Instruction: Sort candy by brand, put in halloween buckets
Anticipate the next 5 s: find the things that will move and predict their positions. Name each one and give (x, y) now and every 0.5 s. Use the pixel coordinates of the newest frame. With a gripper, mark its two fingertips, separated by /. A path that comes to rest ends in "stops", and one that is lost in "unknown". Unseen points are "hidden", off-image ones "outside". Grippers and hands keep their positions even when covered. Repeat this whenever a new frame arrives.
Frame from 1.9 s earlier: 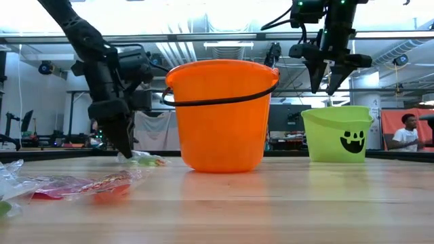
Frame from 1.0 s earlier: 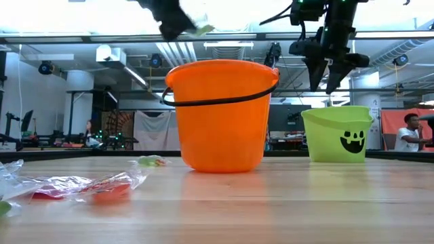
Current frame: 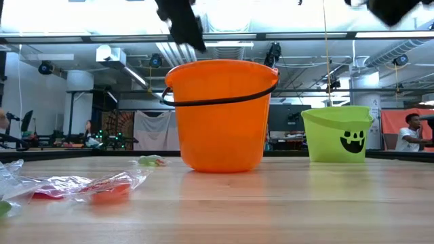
green candy in clear wrapper: (151, 161) (151, 161) (151, 161) (151, 161) (151, 161) (151, 161) (152, 161) (150, 137) (182, 49) hidden hidden
robot's left gripper: (201, 47)/(197, 37) outside outside (122, 4)/outside (138, 82)/(130, 75) (144, 126)/(136, 127) (150, 159)/(145, 163) (138, 160)/(137, 160) (185, 19)/(185, 19) (197, 59)/(197, 59) (204, 71)/(202, 65)
robot's right gripper: outside outside outside (399, 74)/(399, 75) outside (227, 21)/(237, 37) (230, 15)/(240, 34) (234, 20)/(245, 38) (251, 20)/(261, 37) outside outside

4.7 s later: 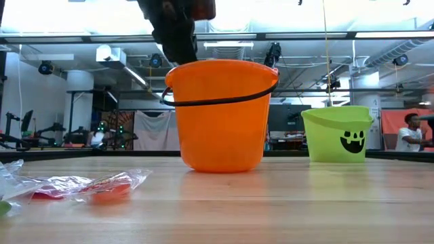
small brown candy: hidden hidden hidden hidden (356, 28) (337, 61) (330, 84) hidden hidden hidden hidden
red candy packet: (60, 188) (60, 188) (60, 188) (60, 188) (60, 188) (60, 188) (60, 188) (60, 188) (73, 130) (90, 57) hidden
robot's left gripper: (197, 75)/(197, 74) (201, 48)/(199, 38) outside outside outside (44, 29)/outside (2, 95)/outside outside (14, 190)/outside outside (182, 37)/(183, 37)
robot's right gripper: outside outside outside outside (404, 65)/(404, 65) (317, 59)/(318, 59) (330, 87)/(335, 86) (323, 83)/(331, 84) (322, 80)/(331, 82) (321, 80)/(330, 81) (312, 75)/(321, 77)

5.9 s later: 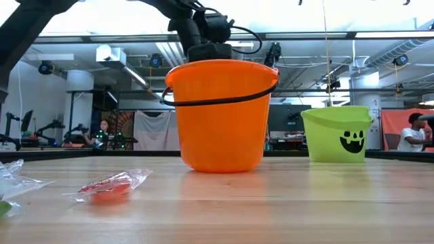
green candy in clear wrapper: (10, 192) (10, 192) (10, 192) (10, 192) (10, 192) (9, 193) (8, 194) (7, 195) (5, 194) (3, 153) (101, 60)
robot's left gripper: (212, 99)/(213, 98) (197, 66)/(197, 62) outside outside outside (25, 62)/outside outside outside outside outside (89, 32)/(89, 31)
robot's right gripper: outside outside outside outside outside (311, 30)/(313, 33) (316, 75)/(318, 76) (321, 100)/(327, 101) (320, 101)/(330, 102) (320, 101)/(330, 103) (313, 85)/(323, 92)

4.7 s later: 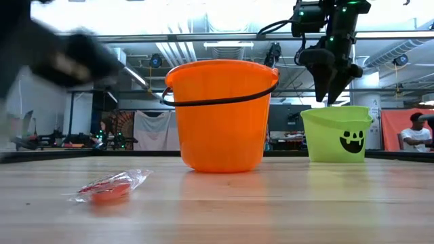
green candy in clear wrapper: (3, 127) (166, 16) hidden hidden hidden hidden hidden hidden hidden hidden hidden
red candy packet: hidden hidden hidden hidden hidden hidden (377, 39) (268, 20) hidden hidden hidden
robot's left gripper: outside (167, 23)/(167, 23) (208, 60)/(208, 60) (203, 94)/(203, 92) (153, 22)/(143, 7) outside outside outside outside outside outside
robot's right gripper: (320, 101)/(330, 103) (319, 46)/(328, 60) outside outside outside outside (371, 21)/(372, 23) (252, 31)/(253, 32) (234, 88)/(235, 88) (233, 86)/(239, 91) outside/(252, 10)

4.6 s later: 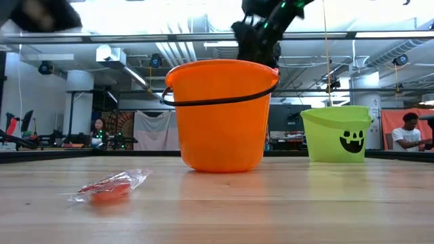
small brown candy: hidden hidden hidden hidden hidden hidden (315, 79) (315, 98) hidden hidden hidden
orange candy in clear wrapper: (111, 187) (111, 187) (111, 187) (111, 187) (111, 187) (111, 187) (111, 187) (111, 187) (111, 187) (112, 187) (121, 124)
robot's left gripper: outside outside outside outside outside outside outside outside (99, 76)/(123, 50) (101, 173)/(138, 162) (100, 194)/(102, 194)
robot's right gripper: (235, 75)/(241, 81) outside outside outside outside outside (322, 89)/(322, 89) (323, 105)/(327, 104) (312, 91)/(323, 91) (312, 91)/(321, 91) (311, 91)/(319, 91)

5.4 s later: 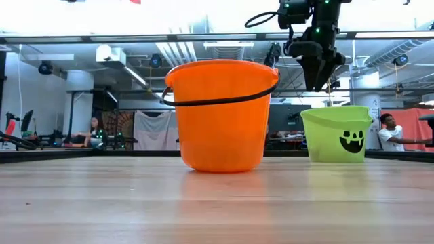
orange candy in clear wrapper: (134, 1) (205, 29) hidden hidden hidden hidden hidden hidden hidden hidden hidden
robot's left gripper: outside (208, 26)/(208, 26) (200, 56)/(208, 49) (161, 11)/(165, 2) outside outside outside outside outside outside (125, 18)/(122, 6)
robot's right gripper: (310, 90)/(317, 91) (316, 76)/(323, 80) (333, 35)/(344, 47) outside outside outside outside (225, 47)/(225, 47) (221, 76)/(225, 80) (240, 22)/(243, 30) (278, 4)/(274, 17)

